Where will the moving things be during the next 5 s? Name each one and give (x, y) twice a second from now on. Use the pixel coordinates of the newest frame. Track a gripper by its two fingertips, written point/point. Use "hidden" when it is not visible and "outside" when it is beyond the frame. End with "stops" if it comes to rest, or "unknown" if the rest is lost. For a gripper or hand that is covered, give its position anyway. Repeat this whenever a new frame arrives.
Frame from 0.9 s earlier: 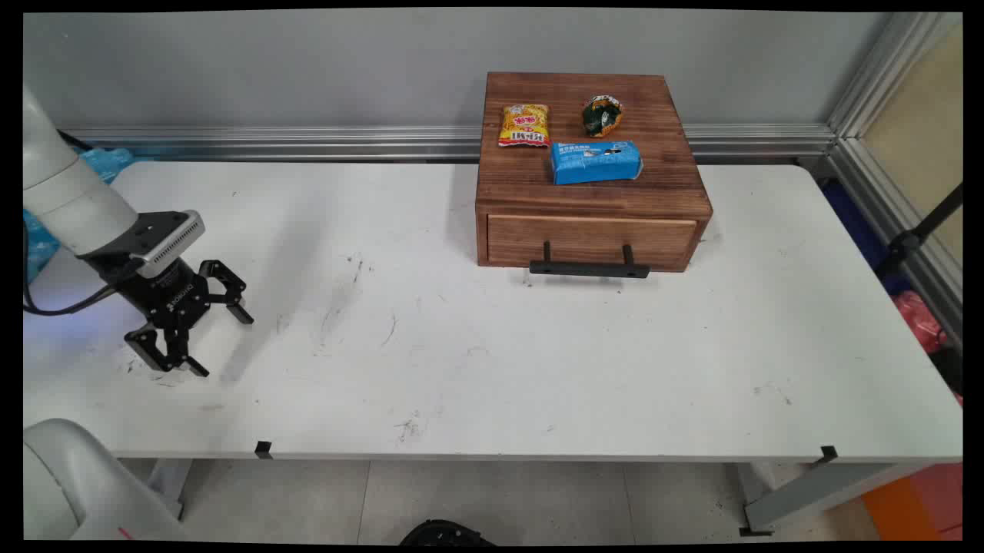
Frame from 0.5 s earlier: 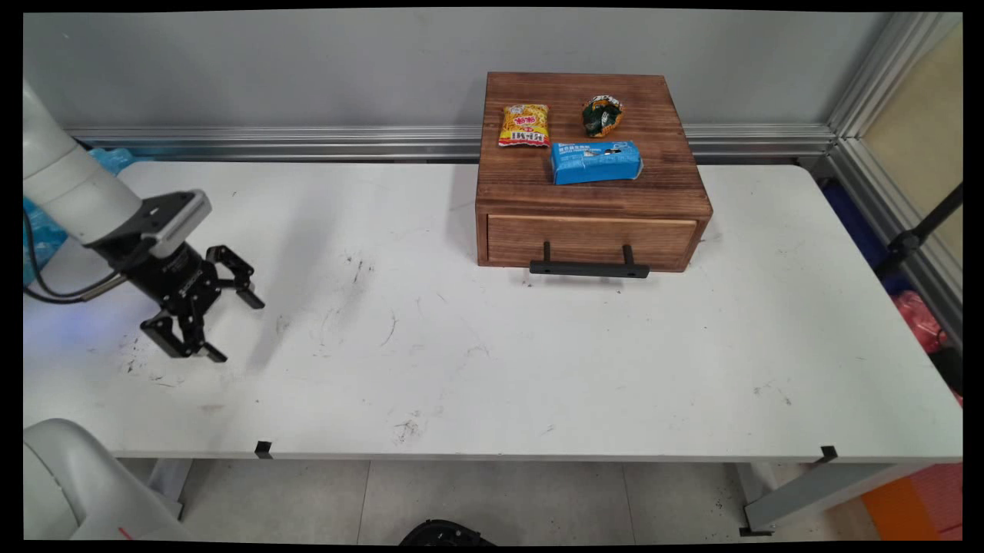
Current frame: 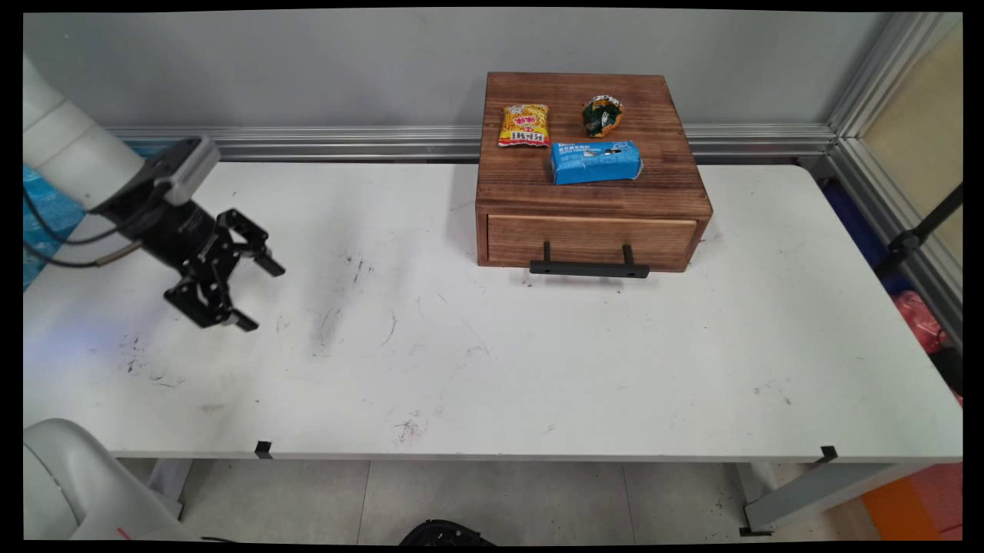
wooden drawer with black handle: (584, 184) (584, 184) (584, 184) (584, 184) (584, 184) (584, 184) (584, 184) (584, 184) (585, 191) (587, 201) (588, 211)
black robot gripper: (254, 327)/(281, 273) (311, 287)/(325, 233) (388, 261)/(390, 207) (471, 258)/(467, 204) (532, 273)/(524, 219) (564, 287)/(555, 233) (576, 301)/(567, 246) (580, 314)/(571, 259) (581, 329)/(572, 271) (580, 345)/(572, 284) (580, 361)/(572, 298)

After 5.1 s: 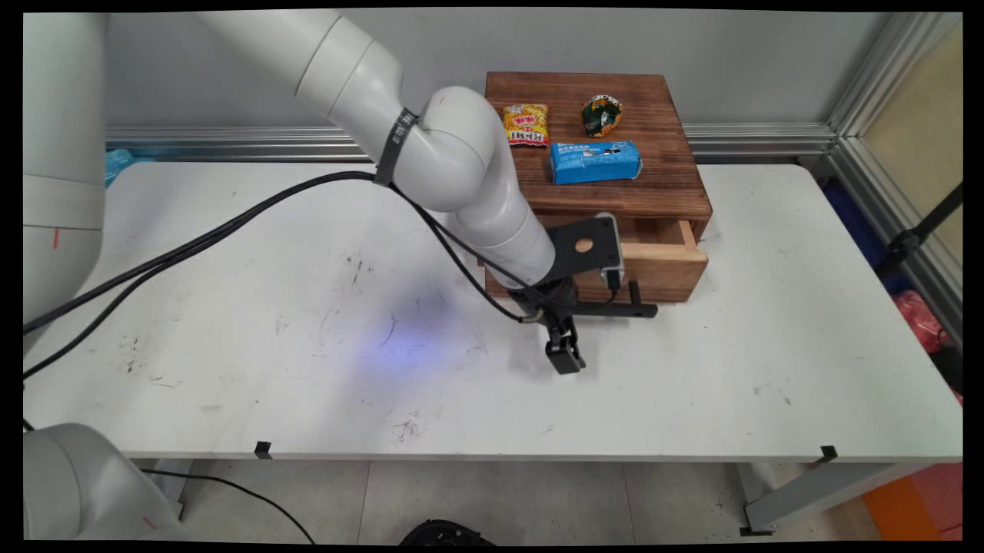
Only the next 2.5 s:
wooden drawer with black handle: (589, 214) (591, 231) (594, 251) (597, 269) (599, 285) (601, 300)
black robot gripper: (580, 366)/(572, 301) (578, 395)/(570, 324) (578, 423)/(571, 349) (582, 449)/(574, 371) (585, 474)/(577, 393) (587, 498)/(580, 413)

